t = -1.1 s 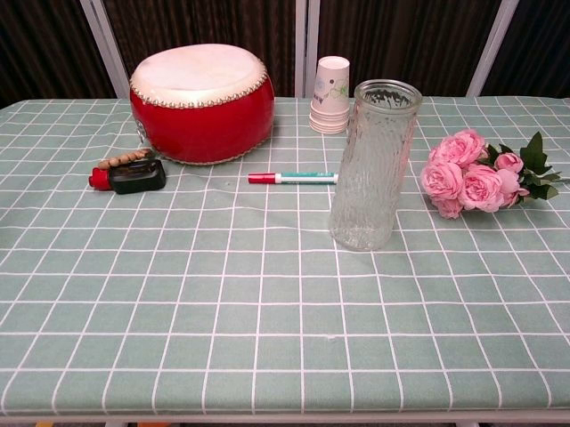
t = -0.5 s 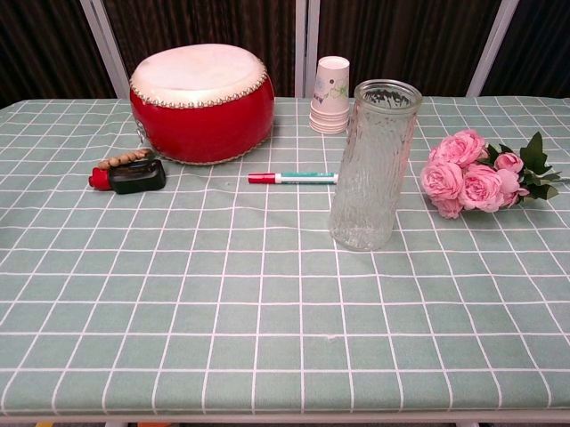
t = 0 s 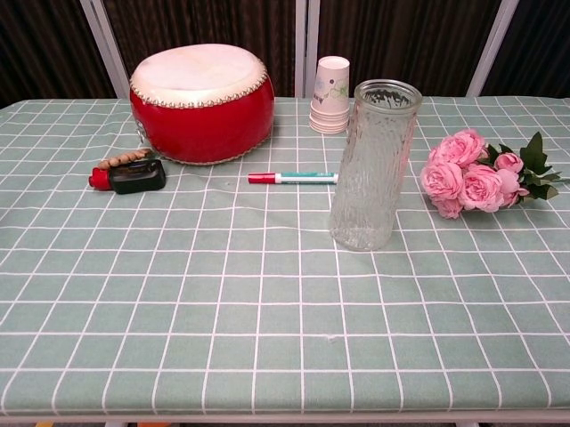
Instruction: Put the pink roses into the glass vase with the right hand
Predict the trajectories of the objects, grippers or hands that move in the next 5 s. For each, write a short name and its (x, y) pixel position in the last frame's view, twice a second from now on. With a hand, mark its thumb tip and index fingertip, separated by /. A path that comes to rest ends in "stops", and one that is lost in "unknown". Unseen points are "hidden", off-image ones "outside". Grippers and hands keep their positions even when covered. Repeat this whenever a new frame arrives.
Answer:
pink rose bouquet: (492, 174) (492, 174) (492, 174) (485, 174) (480, 172) (490, 157) (509, 76) (529, 8) (490, 7) (443, 10) (428, 12)
right robot hand: outside (551, 211)/(514, 122) (505, 216)/(475, 131) (480, 210)/(452, 131) (458, 201)/(437, 130) (464, 182)/(455, 120) (493, 89)/(486, 39) outside outside outside outside

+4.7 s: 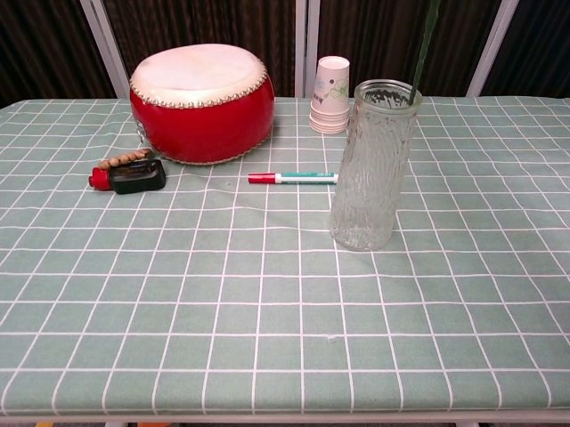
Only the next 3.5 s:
pink rose bouquet: (432, 11) (426, 12) (418, 30) (406, 44) (397, 51) (381, 53) (387, 55) (387, 55)
right robot hand: outside outside outside (374, 12)/(392, 0) (382, 26)/(405, 0) (439, 51)/(445, 11) (547, 143)/(545, 22) outside

